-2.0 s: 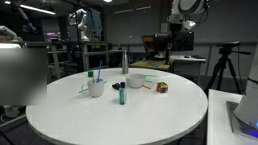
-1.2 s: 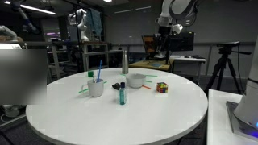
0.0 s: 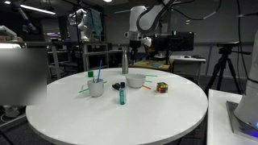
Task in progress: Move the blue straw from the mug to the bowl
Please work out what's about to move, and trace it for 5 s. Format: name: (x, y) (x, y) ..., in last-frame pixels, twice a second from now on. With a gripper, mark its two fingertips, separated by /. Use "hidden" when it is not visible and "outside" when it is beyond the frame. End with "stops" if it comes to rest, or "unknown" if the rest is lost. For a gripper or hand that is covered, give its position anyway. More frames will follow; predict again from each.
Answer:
gripper: (134, 60)/(133, 65) (131, 61)/(126, 65) (124, 59)/(117, 61) (117, 58)/(108, 57) (116, 60)/(107, 57) (111, 66)/(101, 64) (105, 64)/(95, 63) (104, 62)/(94, 62) (104, 63)/(96, 63) (105, 65)/(96, 66) (105, 66)/(96, 67)

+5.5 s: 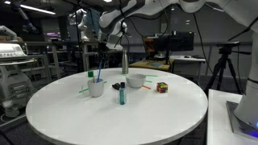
blue straw: (99, 76) (100, 76) (101, 74) (113, 62) (127, 56) (133, 57) (134, 60) (135, 64) (136, 68) (136, 70) (136, 71)
gripper: (103, 68)/(98, 69) (102, 68)/(102, 68) (105, 64)/(104, 64) (110, 53)/(109, 53) (123, 47)/(123, 47) (132, 47)/(132, 47) (131, 51)/(131, 51) (132, 54)/(131, 54) (132, 59)/(132, 59) (132, 62)/(131, 62) (132, 63)/(132, 63)

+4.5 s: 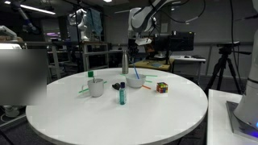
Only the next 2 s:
blue straw: (136, 70) (136, 71) (134, 73) (132, 75) (132, 75)
gripper: (132, 62)/(131, 62) (132, 63)/(132, 63) (134, 61)/(130, 62) (136, 59)/(128, 61) (137, 58)/(130, 60)

